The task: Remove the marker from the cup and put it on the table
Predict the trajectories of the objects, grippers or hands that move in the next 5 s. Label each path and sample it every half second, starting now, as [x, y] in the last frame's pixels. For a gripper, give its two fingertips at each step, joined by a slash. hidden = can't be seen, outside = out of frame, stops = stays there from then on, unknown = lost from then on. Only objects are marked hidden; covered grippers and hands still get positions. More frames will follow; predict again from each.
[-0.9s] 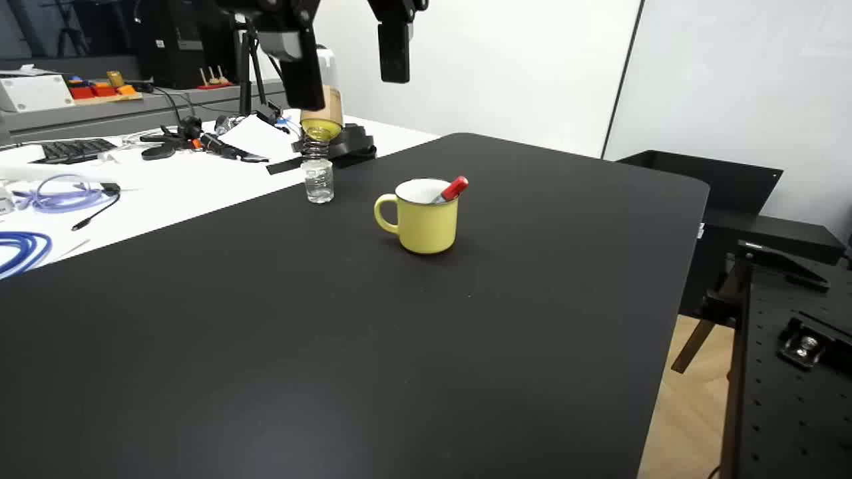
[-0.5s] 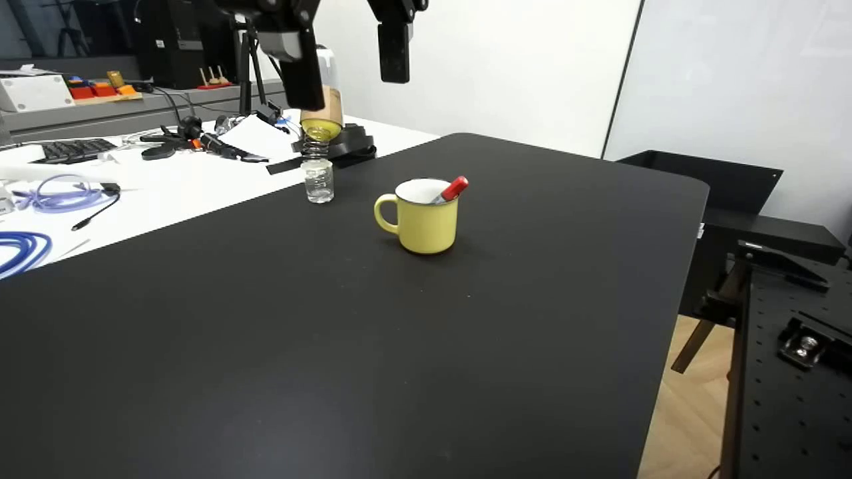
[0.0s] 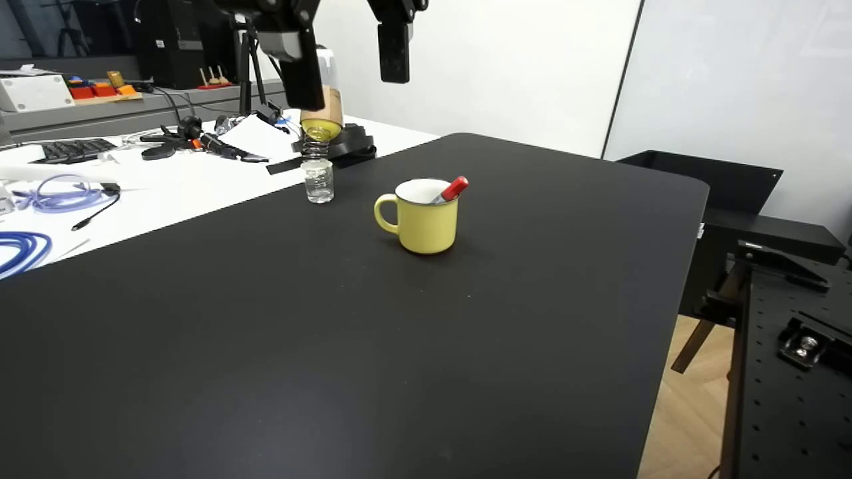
gripper: [390, 81]/[308, 105] [383, 74]/[309, 101] [411, 88]/[360, 113] [439, 124]/[393, 148] [449, 150]/[401, 172] [462, 171]/[412, 190] [473, 172]/[424, 190] [474, 171]/[423, 186] [481, 174]/[431, 187] [468, 191]/[443, 198] [455, 189]/[443, 192]

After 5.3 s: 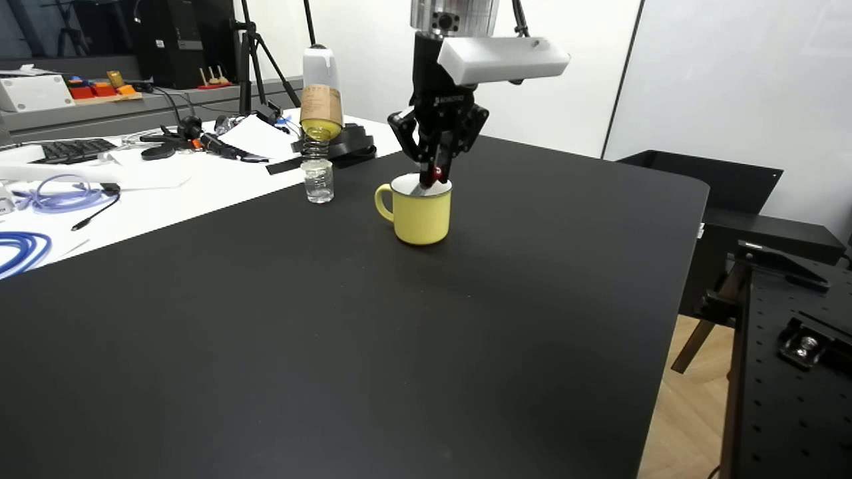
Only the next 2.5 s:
grey marker with red cap: [418, 193] [391, 180] [363, 167] [354, 180] [369, 238] [374, 269]
yellow mug: [417, 209] [402, 209] [388, 209] [378, 209] stops
gripper: [439, 180]/[427, 184] [382, 137]/[366, 140] [353, 127]/[336, 131] [381, 165]/[367, 170] [393, 227]/[381, 233] [409, 249]/[378, 268]

